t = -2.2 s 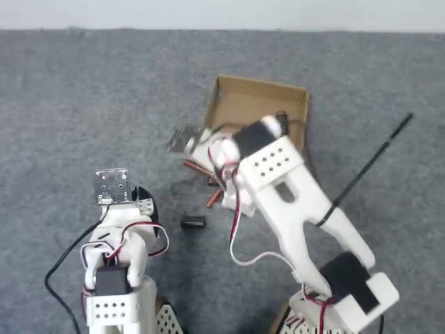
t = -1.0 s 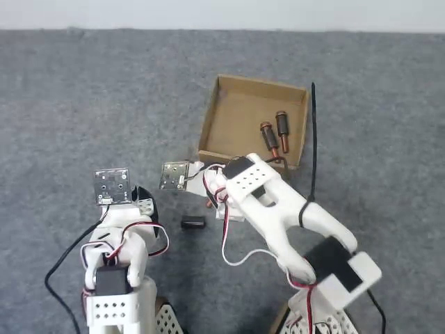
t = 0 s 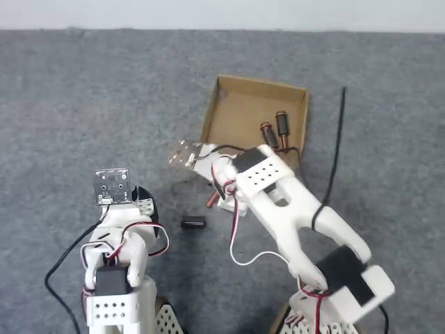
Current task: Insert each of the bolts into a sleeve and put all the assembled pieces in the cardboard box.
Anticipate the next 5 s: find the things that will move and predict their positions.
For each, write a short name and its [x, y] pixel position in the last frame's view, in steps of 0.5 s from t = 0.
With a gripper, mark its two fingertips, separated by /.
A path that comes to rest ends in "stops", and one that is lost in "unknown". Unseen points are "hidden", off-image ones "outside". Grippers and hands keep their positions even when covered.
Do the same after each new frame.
copper bolt: hidden hidden [203, 170] [203, 170] [203, 170] [203, 170] [203, 170] [203, 170] hidden hidden [197, 179]
left gripper: [136, 186]/[140, 187] [136, 186]/[140, 187] [136, 186]/[140, 187] [135, 185]/[140, 185] [135, 175]/[139, 175] [147, 168]/[152, 169] [201, 191]/[206, 192] [218, 193]/[225, 196] [216, 186]/[226, 191] [214, 179]/[227, 186] [214, 175]/[230, 184]
right gripper: [231, 186]/[236, 175] [276, 181]/[284, 175] [319, 179]/[331, 177] [350, 188]/[362, 190] stops

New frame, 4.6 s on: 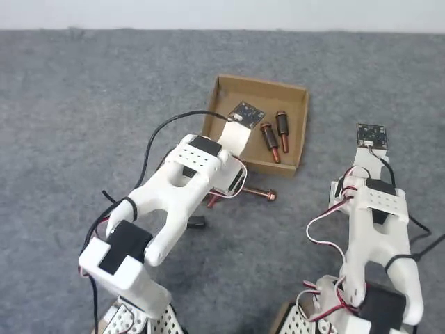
copper bolt: [222, 187] [221, 186] [220, 186] [224, 188] [229, 189] [231, 190] [230, 189] [228, 189] [216, 185] stops
copper bolt: [252, 191] [256, 183] [256, 182] [258, 184] [262, 187] [264, 190] [261, 190] [259, 190] [251, 190] stops
left gripper: [214, 178]/[228, 186] [214, 175]/[231, 183] [213, 175]/[230, 183] [215, 176]/[234, 182] [216, 178]/[236, 184] [217, 180]/[237, 187] [220, 179]/[239, 185] [224, 177]/[241, 184] [212, 173]/[223, 176] stops

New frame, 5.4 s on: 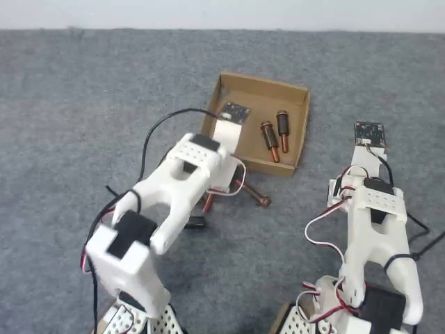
black sleeve: hidden hidden hidden hidden hidden [291, 159] [284, 134] [278, 109] [264, 132] [250, 155] [239, 172]
copper bolt: [213, 189] [207, 193] [186, 188] [169, 184] [152, 186] [152, 184] [153, 184] stops
left gripper: [211, 177]/[222, 181] [206, 182]/[216, 185] [183, 177]/[193, 179] [164, 173]/[175, 175] [147, 176]/[157, 175] [147, 174]/[157, 173] [147, 174]/[158, 173] [148, 173]/[159, 173] [148, 172]/[159, 171] [148, 171]/[159, 170] [147, 164]/[158, 164]
right gripper: [348, 186]/[360, 188] [348, 186]/[360, 188] [347, 187]/[359, 188] [341, 186]/[353, 187] [311, 183]/[323, 181] [284, 160]/[297, 157] [277, 135]/[291, 132] [270, 109]/[286, 107] [257, 133]/[272, 130] [243, 157]/[258, 152] [232, 175]/[247, 169]

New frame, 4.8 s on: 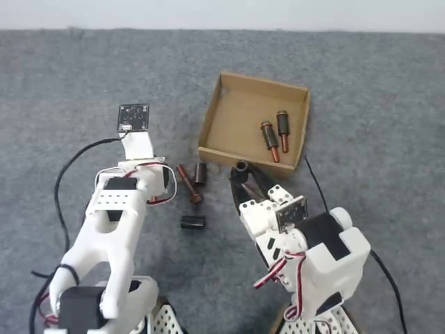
black sleeve: [242, 169] [236, 177] [234, 179] [235, 179] [224, 185] [220, 190] [220, 191] [221, 191] [221, 190] [221, 187] [222, 185]
copper bolt: [154, 181] hidden [159, 118] [191, 123] [186, 138] [201, 153] [206, 162] [208, 168] [210, 174] [216, 177] [222, 182]
left gripper: [148, 170]/[159, 170] [146, 155]/[157, 154] [154, 109]/[163, 108] [186, 117]/[197, 118] [181, 135]/[192, 136] [196, 152]/[207, 153] [200, 160]/[212, 161] [202, 167]/[214, 168] [204, 173]/[217, 175] [208, 175]/[225, 178] [208, 178]/[231, 183]
right gripper: [234, 171]/[250, 166] [229, 180]/[243, 174] [227, 182]/[242, 175] [227, 182]/[243, 175] [217, 188]/[232, 181] [213, 193]/[227, 186] [213, 194]/[226, 187] [214, 194]/[227, 187] [214, 193]/[228, 186] [216, 190]/[229, 183] [217, 189]/[231, 183]

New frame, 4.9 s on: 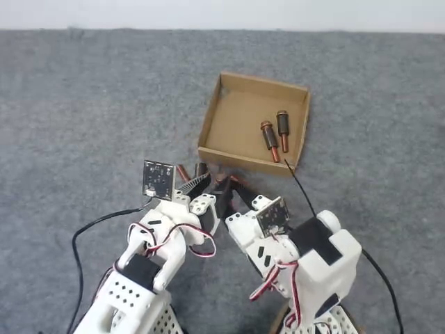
black sleeve: [222, 185] [222, 185] [223, 184] [229, 176] [239, 155] [249, 119] [250, 94] [254, 91] [256, 101] [252, 116] [248, 130]
copper bolt: [222, 182] [222, 183] [223, 182] [229, 174] [239, 153] [249, 121] [251, 98] [256, 96] [258, 107] [254, 121] [250, 136]
left gripper: [209, 174]/[229, 179] [203, 185]/[227, 189] [186, 178]/[198, 179] [162, 172]/[167, 173] [150, 179]/[155, 180] [145, 182]/[149, 182] stops
right gripper: [217, 189]/[231, 182] [216, 189]/[230, 182] [218, 188]/[231, 181] [223, 178]/[237, 172] [233, 156]/[248, 150] [242, 119]/[258, 115] [243, 95]/[258, 92] [247, 93]/[262, 89] [254, 98]/[270, 94] [259, 105]/[275, 101] [264, 111]/[281, 108]

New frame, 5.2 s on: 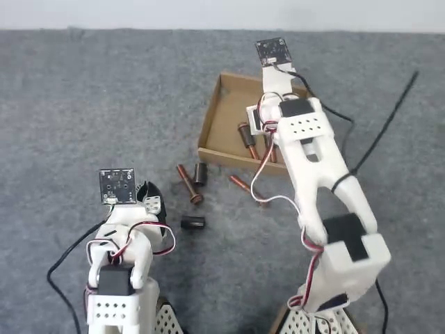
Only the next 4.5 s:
black sleeve: [247, 136] [254, 134] [259, 133] stops
copper bolt: [249, 141] [255, 140] [261, 139] stops
left gripper: [145, 182]/[149, 182] [139, 183]/[144, 183] [123, 185]/[127, 184] [105, 192]/[109, 191] stops
right gripper: [266, 114]/[283, 111] [247, 149]/[264, 143] [228, 185]/[243, 176] [207, 211]/[217, 197] [196, 222]/[202, 207] [191, 225]/[196, 213] [223, 219]/[230, 210] [264, 212]/[273, 205] [305, 204]/[317, 199] [315, 202]/[327, 198]

